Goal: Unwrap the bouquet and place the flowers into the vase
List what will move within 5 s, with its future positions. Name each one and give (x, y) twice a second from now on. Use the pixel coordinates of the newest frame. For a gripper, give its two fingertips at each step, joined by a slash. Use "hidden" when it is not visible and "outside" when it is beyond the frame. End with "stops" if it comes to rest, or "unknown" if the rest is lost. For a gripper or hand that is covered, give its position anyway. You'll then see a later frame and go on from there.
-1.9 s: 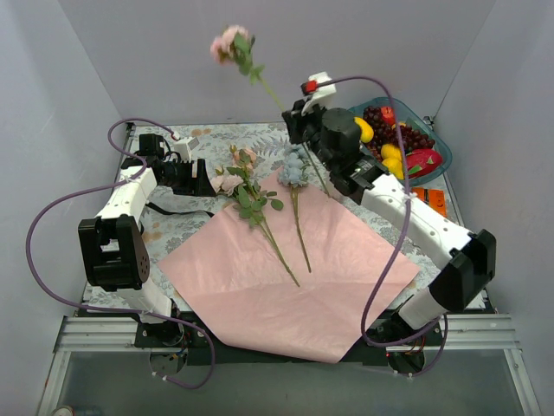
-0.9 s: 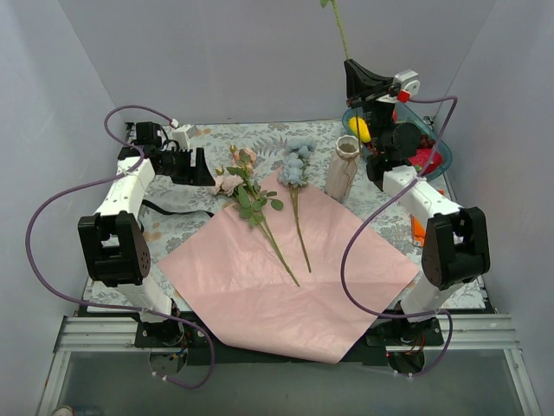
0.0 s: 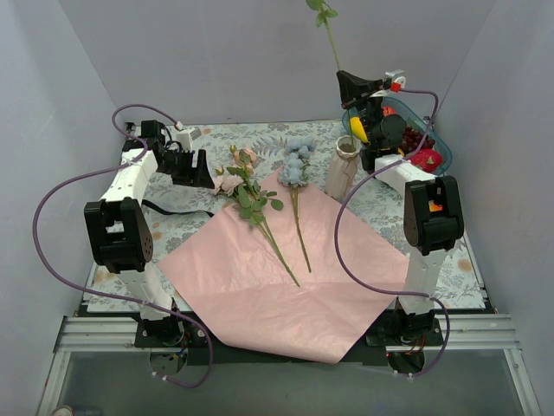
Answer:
tall pink rose stem: (334, 57) (333, 57) (337, 61) (352, 73) (352, 76) (353, 76) (352, 77) (351, 78) (353, 85) (348, 89) (337, 90)
robot's left gripper: (199, 185)/(214, 186) (202, 185)/(217, 186) (206, 185)/(221, 186) (211, 186)/(226, 188) stops
robot's right gripper: (340, 71)/(340, 71) (343, 87)/(343, 87) (347, 103)/(347, 103) (351, 119)/(357, 117) (359, 121)/(386, 107) (347, 82)/(369, 69) (339, 97)/(357, 87) (345, 98)/(348, 96) (348, 100)/(349, 100) (344, 124)/(367, 111) (354, 135)/(384, 121)

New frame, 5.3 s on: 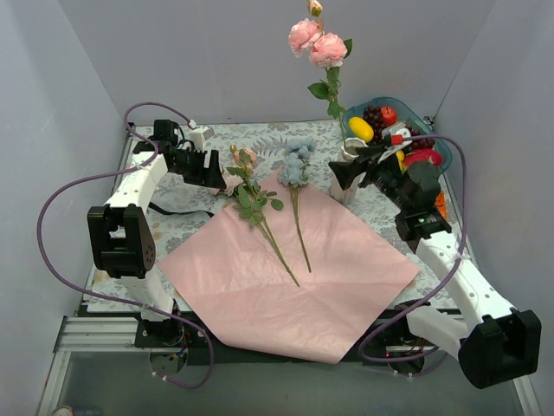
blue flower stem: (297, 198) (297, 198) (297, 198) (296, 197) (294, 196) (253, 107) (349, 58) (362, 65) (371, 73) (380, 82) (384, 95)
robot's right gripper: (329, 161)/(354, 149) (295, 198)/(316, 193) (285, 203)/(301, 199) (288, 205)/(302, 201) (294, 201)/(294, 201) (260, 135)/(260, 135) (346, 69)/(346, 69) (380, 61)/(380, 61) (370, 85)/(370, 85) (360, 98)/(378, 97) (370, 115)/(391, 112)

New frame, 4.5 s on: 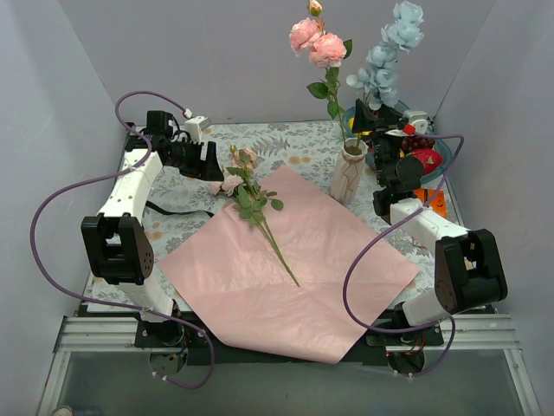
blue flower stem: (381, 82) (384, 96) (387, 110) (398, 125) (396, 128) (391, 117) stops
peach rose stem: (258, 201) (258, 201) (258, 201) (258, 201) (258, 201) (258, 201) (258, 201) (258, 201) (257, 201) (257, 200) (294, 152)
pale blush rose stem: (252, 220) (252, 220) (252, 220) (252, 220) (252, 220) (252, 220) (252, 220) (250, 223) (245, 228) (241, 234) (241, 234)
black ribbon: (175, 211) (175, 211) (175, 211) (175, 211) (175, 211) (175, 211) (175, 211) (173, 212) (170, 216) (166, 219) (166, 219)
robot's left gripper: (208, 175)/(224, 178) (208, 177)/(224, 180) (208, 178)/(224, 182) (208, 178)/(224, 182) (208, 179)/(224, 183) (206, 179)/(222, 182) (196, 184)/(212, 185) (196, 188)/(212, 190) (196, 188)/(212, 190) (195, 185)/(211, 187) (194, 181)/(210, 183)
robot's right gripper: (360, 98)/(379, 97) (369, 116)/(391, 113) (340, 127)/(358, 121) (325, 144)/(345, 131) (315, 131)/(335, 113) (246, 184)/(261, 161) (264, 223)/(270, 217) (260, 219)/(266, 213) (259, 216)/(265, 210) (266, 211)/(266, 211) (259, 129)/(259, 129)

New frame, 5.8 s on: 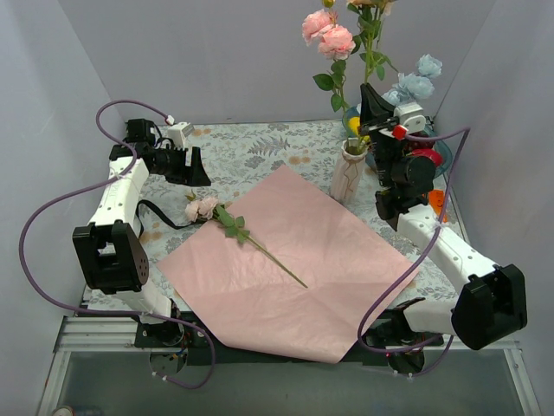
peach rose stem: (370, 56) (365, 64) (360, 83) (353, 104) (347, 125) stops
pale blush rose stem: (241, 234) (241, 234) (241, 234) (241, 234) (241, 234) (241, 234) (241, 234) (237, 205) (232, 167) (323, 60) (347, 67)
robot's left gripper: (194, 180)/(210, 183) (194, 178)/(210, 181) (193, 178)/(210, 181) (194, 178)/(210, 181) (194, 178)/(210, 181) (188, 173)/(205, 174) (188, 173)/(204, 174) (185, 173)/(202, 174) (178, 166)/(194, 167) stops
robot's right gripper: (365, 83)/(365, 83) (362, 83)/(362, 83) (355, 100)/(355, 100) (347, 106)/(383, 95) (267, 191)/(290, 165) (256, 244)/(267, 223) (248, 245)/(254, 233) (252, 241)/(252, 240) (240, 174)/(240, 174) (342, 79)/(342, 79) (355, 101)/(355, 101)

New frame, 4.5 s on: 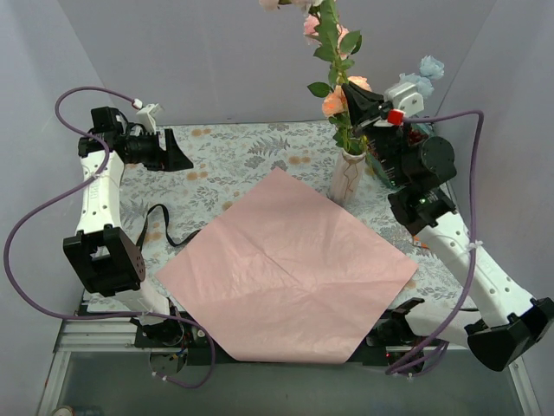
pale blush rose stem: (329, 54) (348, 68) (359, 56) (289, 74) (246, 90) (232, 103) (235, 108) (232, 98) (230, 95) (353, 67) (386, 61)
robot's left gripper: (177, 163)/(193, 164) (178, 166)/(193, 167) (178, 170)/(193, 170) (222, 117)/(237, 122) (265, 117)/(278, 126) (265, 116)/(279, 126) (260, 117)/(277, 127) (257, 118)/(274, 127) (251, 116)/(271, 126) (203, 104)/(234, 106) (200, 117)/(228, 118)
robot's right gripper: (345, 82)/(345, 82) (355, 99)/(355, 99) (361, 79)/(361, 79) (303, 109)/(303, 109) (272, 127)/(272, 127) (268, 136)/(268, 136) (262, 141)/(262, 141) (257, 136)/(257, 136) (258, 134)/(258, 134) (351, 87)/(351, 87) (380, 83)/(380, 83)

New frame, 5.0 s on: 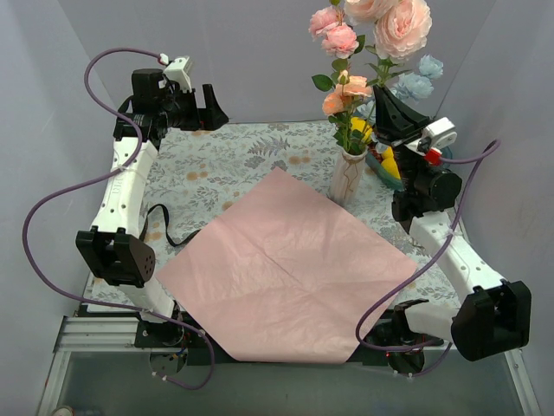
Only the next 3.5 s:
pale blush rose stem: (385, 61) (388, 64) (388, 65) (374, 74) (358, 85) (344, 144) (353, 146) (355, 147)
robot's left gripper: (200, 117)/(228, 118) (203, 117)/(230, 118) (203, 118)/(230, 120) (204, 121)/(231, 123) (205, 121)/(231, 123) (206, 122)/(232, 124) (206, 130)/(232, 131) (207, 147)/(233, 147)
robot's right gripper: (379, 83)/(379, 83) (377, 95)/(377, 95) (377, 93)/(377, 93) (370, 91)/(370, 91) (363, 105)/(380, 99) (370, 103)/(394, 95) (358, 125)/(387, 112) (365, 175)/(395, 168)

